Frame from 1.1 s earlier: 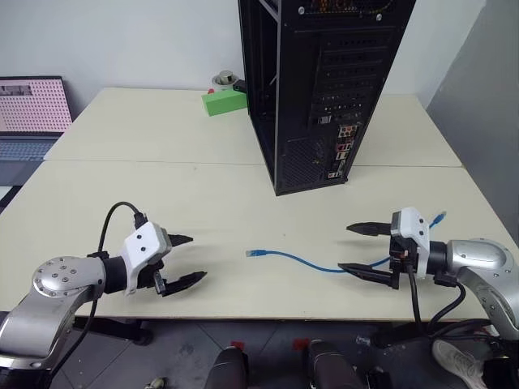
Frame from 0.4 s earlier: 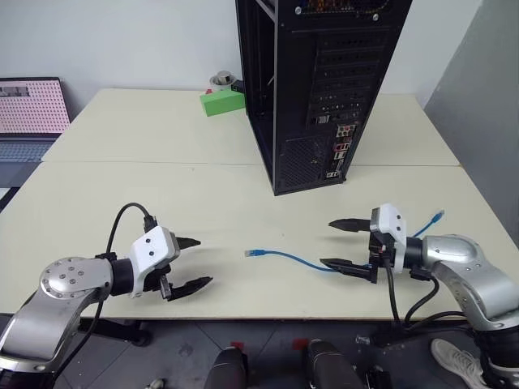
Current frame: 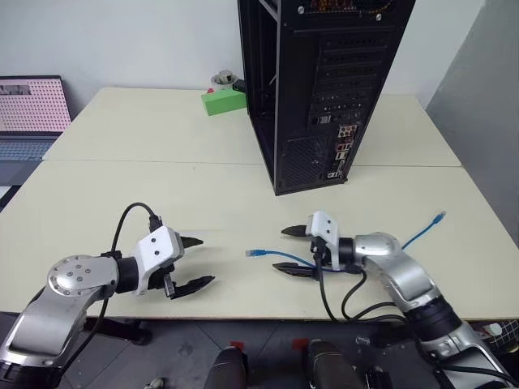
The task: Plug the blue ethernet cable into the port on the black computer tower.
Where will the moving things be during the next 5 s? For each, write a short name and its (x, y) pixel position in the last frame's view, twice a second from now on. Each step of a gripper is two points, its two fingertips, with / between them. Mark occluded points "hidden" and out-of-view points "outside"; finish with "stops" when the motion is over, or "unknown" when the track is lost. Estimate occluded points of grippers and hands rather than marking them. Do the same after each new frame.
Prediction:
blue ethernet cable: (351, 268) (351, 268) (352, 268) (355, 267) (356, 267) (357, 267) (362, 271) (366, 273) (366, 273) (367, 274) (374, 273)
left gripper: (204, 241)/(215, 277) (208, 245)/(219, 280) (221, 241)/(231, 275) (243, 237)/(250, 267) (259, 239)/(262, 260) (263, 245)/(264, 251) (271, 240)/(271, 246) (280, 234)/(277, 242) (281, 230)/(278, 239) (282, 230)/(279, 239) (274, 222)/(278, 238)
right gripper: (281, 232)/(272, 265) (270, 246)/(266, 267) (270, 250)/(269, 255) (277, 248)/(276, 252) (279, 246)/(279, 250) (283, 244)/(282, 251) (297, 237)/(294, 255) (291, 234)/(285, 247) (289, 235)/(284, 244) (287, 235)/(286, 239) (302, 221)/(301, 225)

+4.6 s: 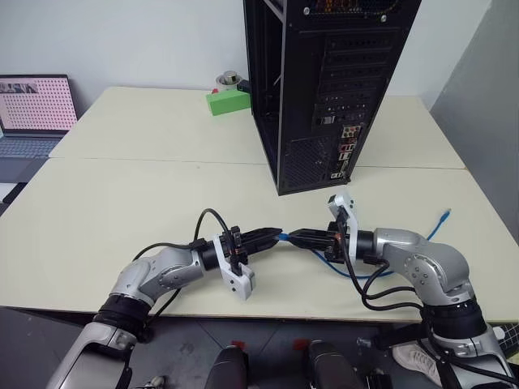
blue ethernet cable: (367, 274) (376, 272) (385, 266) (388, 258) (391, 250) (394, 248) (391, 244) (389, 241) (386, 239) (383, 237) (380, 235)
left gripper: (283, 230)/(280, 239) (272, 220)/(278, 238) (270, 206)/(283, 229) (273, 192)/(292, 214) (277, 179)/(301, 199) (278, 173)/(305, 193) stops
right gripper: (287, 235)/(286, 239) (305, 218)/(305, 221) (326, 194)/(325, 198) (335, 178)/(334, 182) (344, 162)/(343, 166) (355, 156)/(354, 160) (351, 153)/(350, 157) (348, 150)/(347, 155) (344, 150)/(343, 154) (341, 149)/(340, 153) (337, 148)/(337, 152)

